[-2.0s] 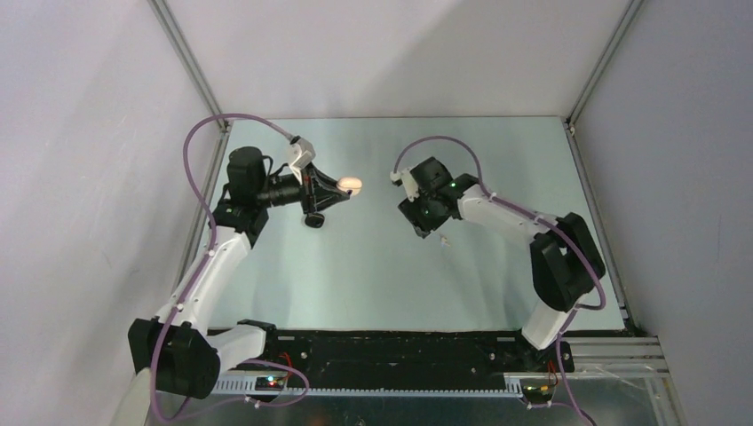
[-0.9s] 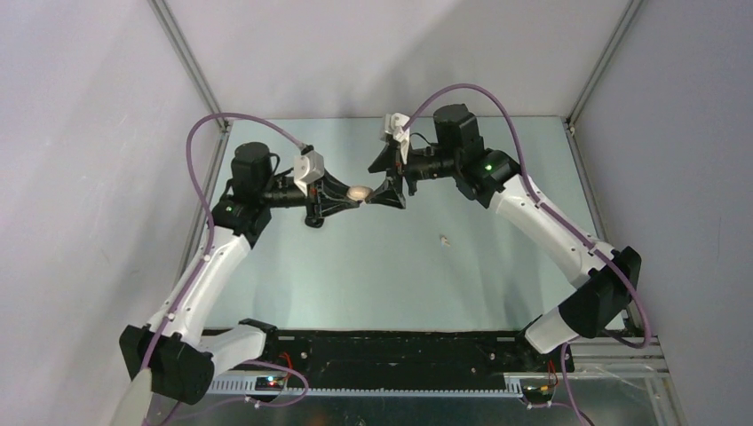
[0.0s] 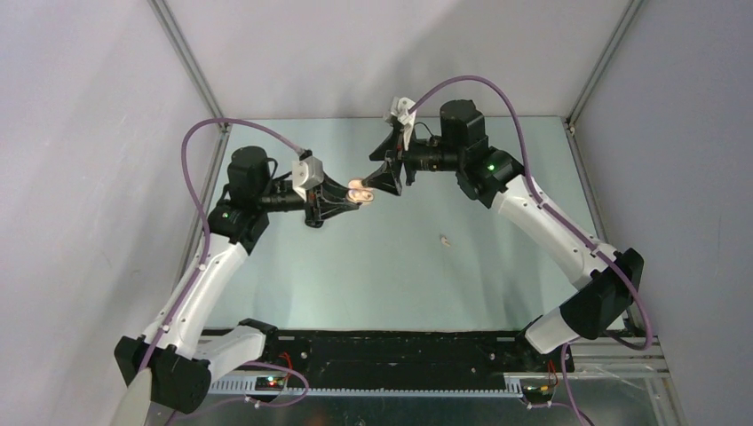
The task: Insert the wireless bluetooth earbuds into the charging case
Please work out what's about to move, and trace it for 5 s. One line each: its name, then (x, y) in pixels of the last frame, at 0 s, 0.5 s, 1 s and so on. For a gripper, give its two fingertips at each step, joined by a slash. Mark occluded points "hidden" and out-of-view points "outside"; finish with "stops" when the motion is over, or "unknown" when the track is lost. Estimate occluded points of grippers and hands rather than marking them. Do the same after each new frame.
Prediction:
robot's right gripper: (362, 181)/(369, 158) (369, 178)/(375, 155) (434, 190)/(440, 169) (454, 225)/(452, 211) (453, 235)/(449, 219) (443, 242)/(437, 227) (450, 239)/(446, 223) (448, 241)/(443, 225) (444, 245)/(440, 231) (444, 246)/(442, 236) (441, 244)/(440, 241)

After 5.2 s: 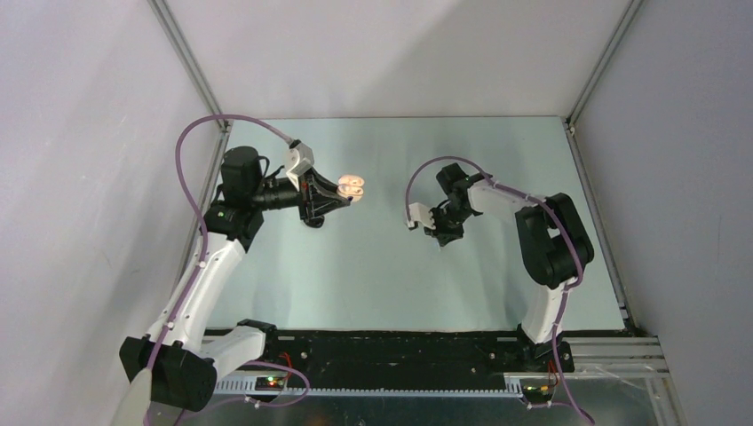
beige charging case: (351, 187) (360, 171) (368, 173) (371, 173) (371, 172) (370, 172) (369, 170) (369, 172) (374, 182) (375, 191) (375, 193)
small beige earbud: hidden hidden (388, 162) (386, 164) (383, 165) (381, 165) (380, 164) (382, 168) (385, 180) (387, 191) (385, 194)
robot's left gripper: (349, 195)/(350, 200) (359, 179)/(362, 183) (370, 180)/(372, 184) (373, 181)/(375, 186) (373, 182)/(374, 187) (372, 181)/(374, 185) (370, 178)/(373, 182) (369, 177)/(372, 182) (372, 188)/(374, 194) (373, 195)/(375, 201) (373, 197)/(375, 203)
robot's right gripper: (440, 241)/(440, 241) (430, 165)/(431, 165) (393, 162)/(393, 162) (389, 161)/(389, 161) (386, 164)/(386, 164) (383, 166)/(383, 166) (379, 173)/(379, 163) (381, 191)/(378, 170) (401, 169)/(407, 125) (405, 203)/(404, 178) (397, 201)/(396, 180)

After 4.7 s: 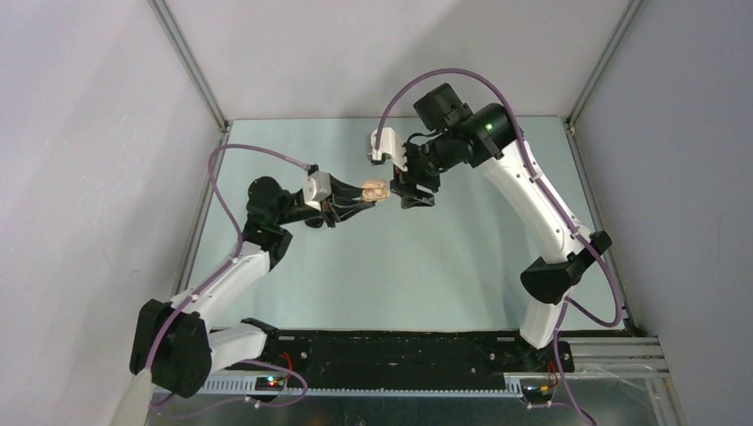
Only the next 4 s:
beige charging case: (375, 191) (375, 193) (373, 193) (374, 193) (373, 194) (374, 189) (380, 205) (381, 214) (381, 215)
robot's left gripper: (373, 195)/(374, 201) (374, 197)/(375, 203) (374, 196)/(375, 203) (374, 197)/(375, 203) (374, 197)/(375, 203) (376, 192)/(377, 197) (377, 206)/(380, 207) (377, 224)/(386, 220) (327, 169)/(353, 172)
robot's right gripper: (403, 206)/(401, 180) (395, 198)/(394, 178) (388, 201)/(387, 181) (388, 202)/(388, 180) (380, 201)/(384, 179) (382, 209)/(382, 184) (419, 177)/(440, 153) (432, 178)/(455, 158) (453, 138)/(488, 128)

